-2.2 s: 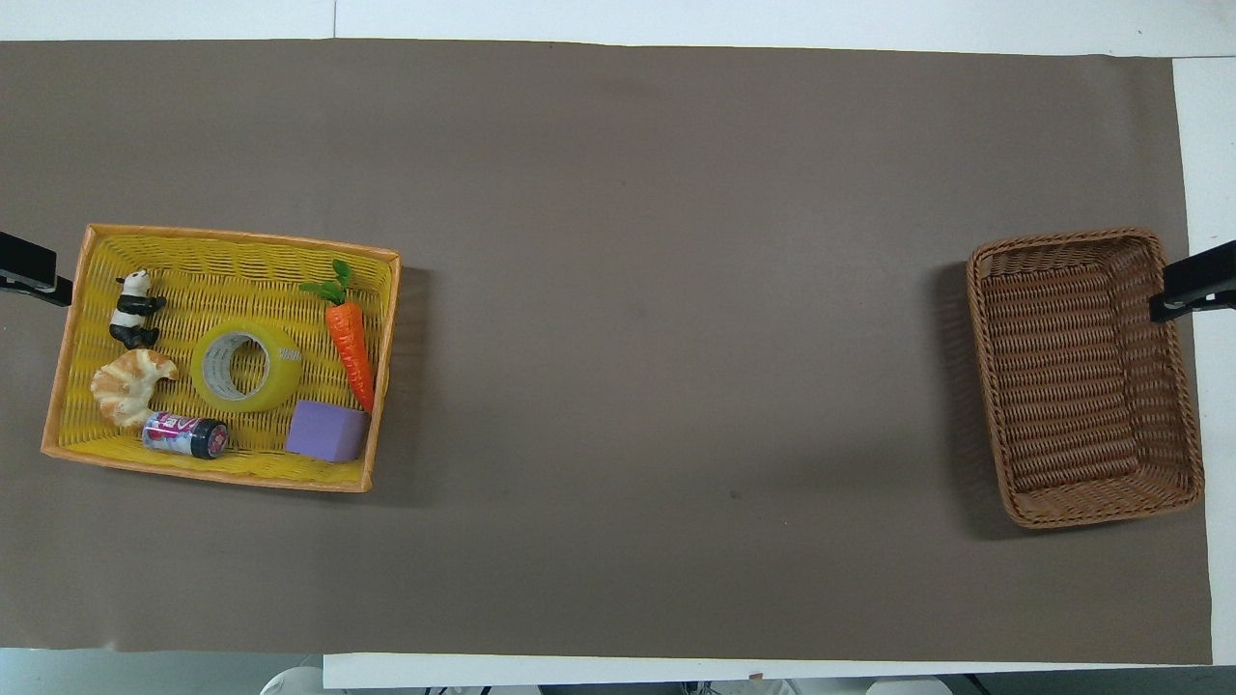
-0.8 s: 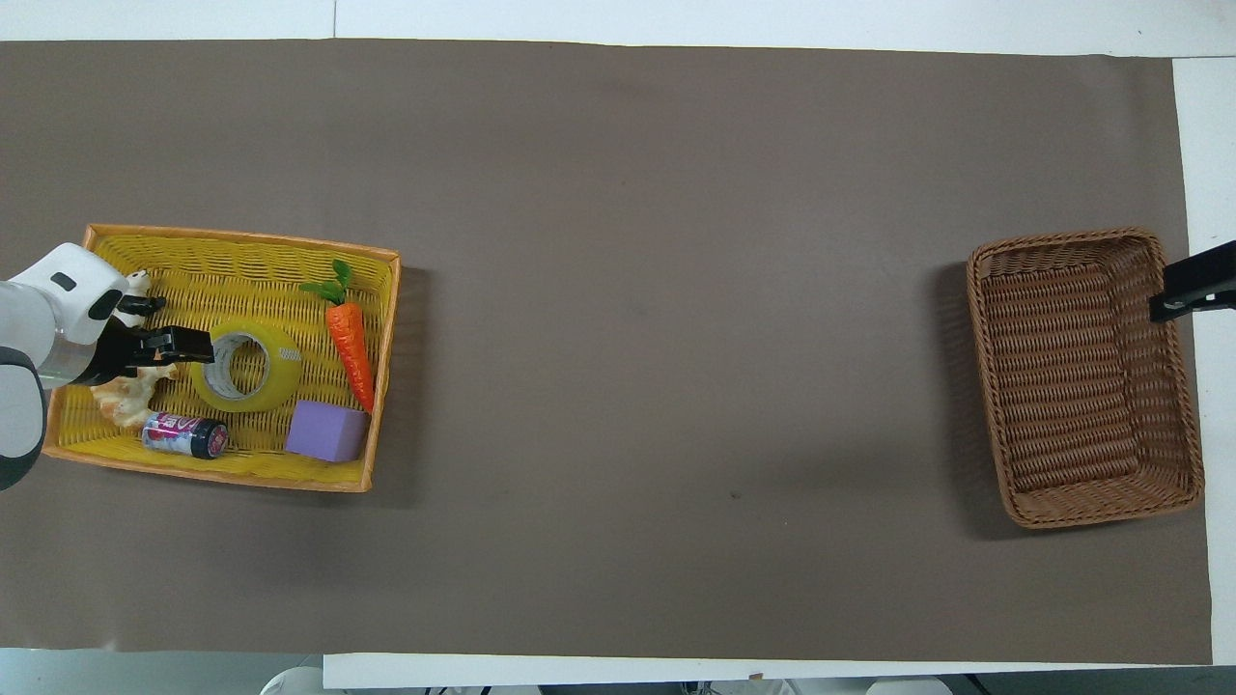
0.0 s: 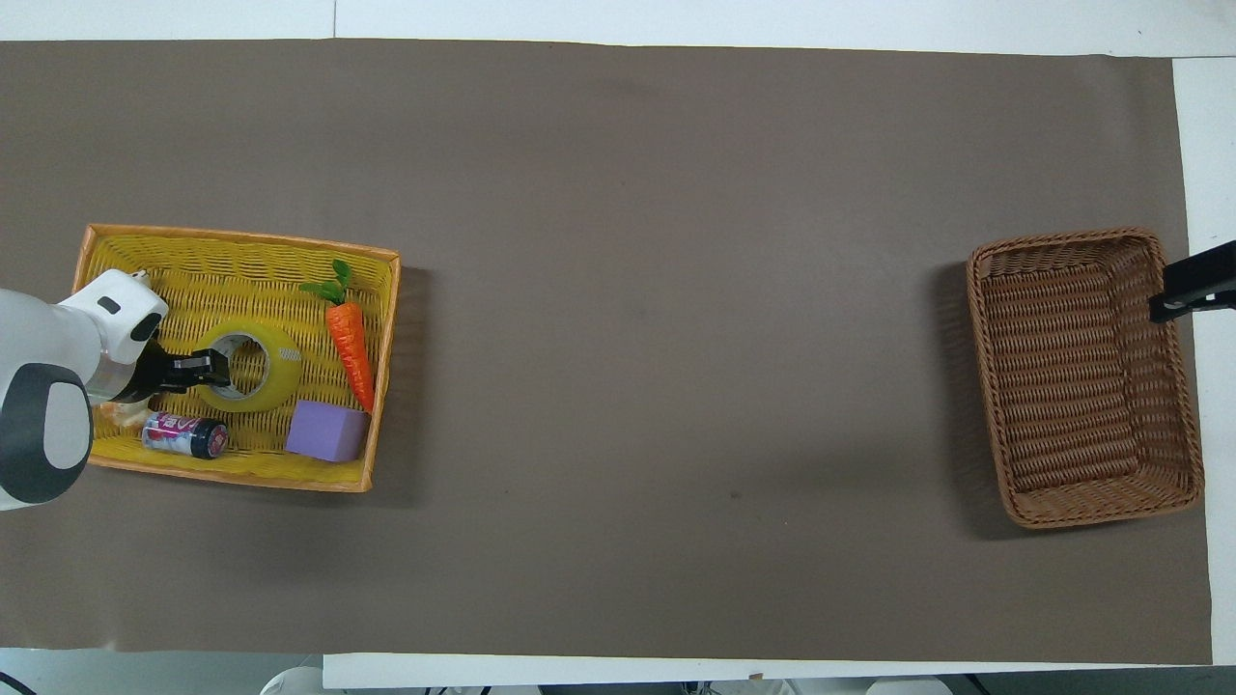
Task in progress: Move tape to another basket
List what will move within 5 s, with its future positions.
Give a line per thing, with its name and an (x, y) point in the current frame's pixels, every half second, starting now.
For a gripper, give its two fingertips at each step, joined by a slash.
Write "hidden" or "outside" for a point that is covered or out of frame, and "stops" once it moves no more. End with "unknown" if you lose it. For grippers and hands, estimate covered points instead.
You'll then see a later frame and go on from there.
yellow tape roll: (247, 365) (247, 365) (247, 365) (244, 354) (305, 276) (382, 276) (404, 282) (408, 282) (416, 283) (422, 285) (435, 289)
robot's left gripper: (222, 376)/(181, 384) (230, 380)/(189, 388) (240, 384)/(210, 389) (210, 366)/(193, 368) (298, 293)/(278, 298) (358, 295)/(339, 302) (377, 299)/(359, 305) (381, 300)/(362, 306) (391, 301)/(373, 307) (400, 303)/(381, 310) (415, 310)/(396, 316)
robot's right gripper: outside/(1161, 308) outside/(1161, 308) outside/(1161, 308) outside/(1161, 308) outside/(1161, 308) outside/(1161, 308) (1209, 318)/(1115, 323) (974, 285)/(931, 280) (713, 245)/(677, 219) (568, 279)/(521, 252) (548, 288)/(499, 261)

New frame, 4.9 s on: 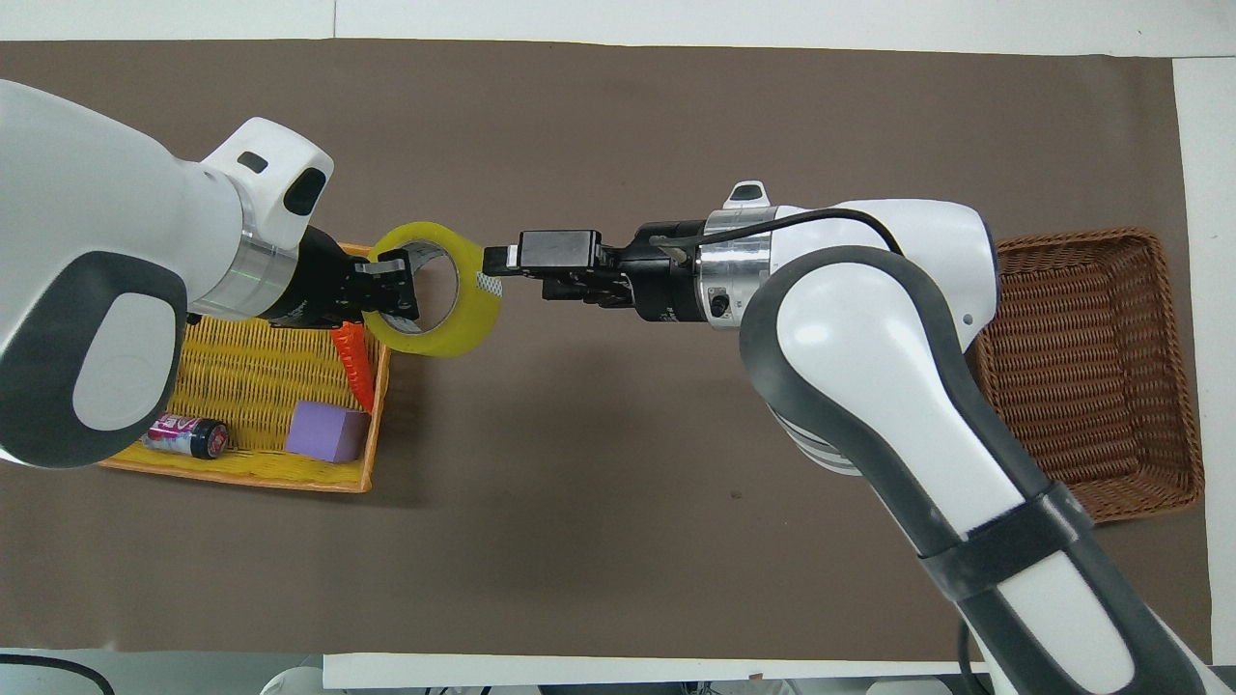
yellow tape roll: (433, 288) (442, 291) (442, 291) (442, 291) (442, 291) (442, 291) (442, 291) (442, 291) (461, 285) (687, 236) (985, 275)
robot's left gripper: (409, 307)/(391, 314) (417, 310)/(398, 316) (417, 309)/(398, 315) (417, 309)/(398, 314) (417, 308)/(398, 314) (417, 308)/(398, 314) (417, 309)/(399, 315) (415, 288)/(340, 318) (134, 245)/(44, 272) (4, 270)/outside (17, 269)/outside
robot's right gripper: (551, 287)/(502, 261) (532, 301)/(480, 275) (531, 299)/(480, 272) (530, 300)/(479, 272) (510, 310)/(456, 285) (502, 303)/(461, 283) (494, 301)/(463, 286) (496, 302)/(465, 287) (513, 294)/(484, 278) (728, 244)/(713, 226) (995, 278)/(996, 264)

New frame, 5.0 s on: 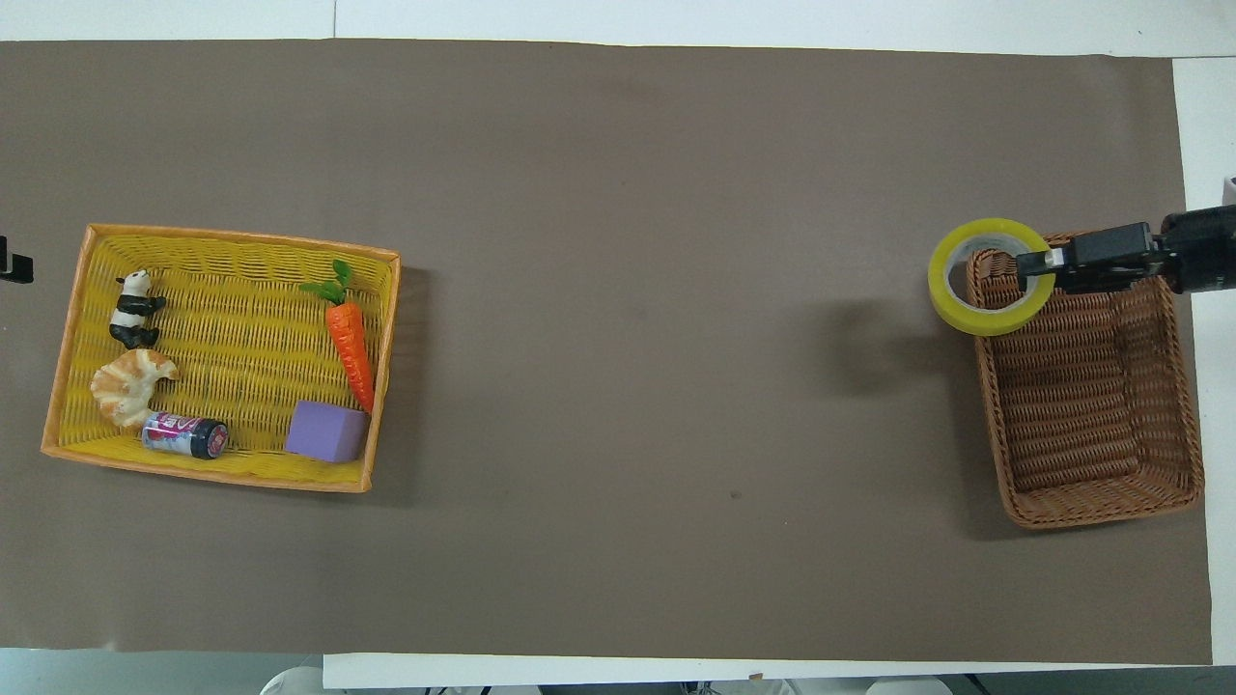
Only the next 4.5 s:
yellow tape roll: (991, 276) (1051, 324) (1075, 360) (1064, 378) stops
robot's left gripper: (17, 269)/outside (17, 269)/outside (17, 269)/outside (17, 269)/outside (17, 269)/outside (17, 269)/outside (41, 270)/outside (84, 283)/outside (88, 288)/outside (77, 289)/outside
robot's right gripper: (998, 278)/(999, 265) (1073, 324)/(1073, 320) (1098, 356)/(1099, 356) (1076, 373)/(1073, 376) (1077, 378)/(1073, 381) (1110, 361)/(1099, 375) (1171, 307)/(1138, 335) (1217, 282)/(1141, 303) outside/(1169, 310) outside/(1155, 308)

